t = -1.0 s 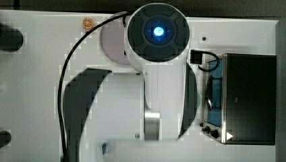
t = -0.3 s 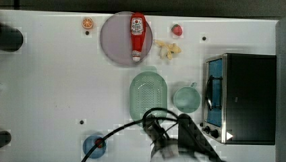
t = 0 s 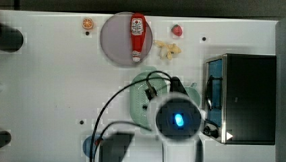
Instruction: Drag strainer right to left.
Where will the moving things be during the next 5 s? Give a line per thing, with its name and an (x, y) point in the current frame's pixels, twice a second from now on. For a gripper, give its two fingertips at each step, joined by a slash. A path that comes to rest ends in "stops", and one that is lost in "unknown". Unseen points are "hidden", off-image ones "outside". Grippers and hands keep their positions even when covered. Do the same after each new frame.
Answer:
green oval strainer: (148, 98) (148, 98) (148, 98) (148, 98) (141, 97) (129, 98) (109, 98) (91, 101) (77, 100) (67, 97) (62, 97)
gripper: (164, 123)/(151, 99) (155, 116)/(148, 97) (147, 104)/(143, 85) (140, 107)/(137, 90) (128, 108)/(125, 90) (117, 108)/(116, 90) (95, 104)/(94, 86) (80, 111)/(79, 93) (64, 108)/(64, 90) (57, 108)/(57, 90) (52, 105)/(53, 87)

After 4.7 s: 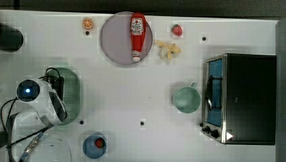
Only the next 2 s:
gripper: (52, 103)/(53, 85) (58, 108)/(58, 89) (71, 102)/(63, 82) (160, 72)/(144, 41) (228, 99)/(215, 68)

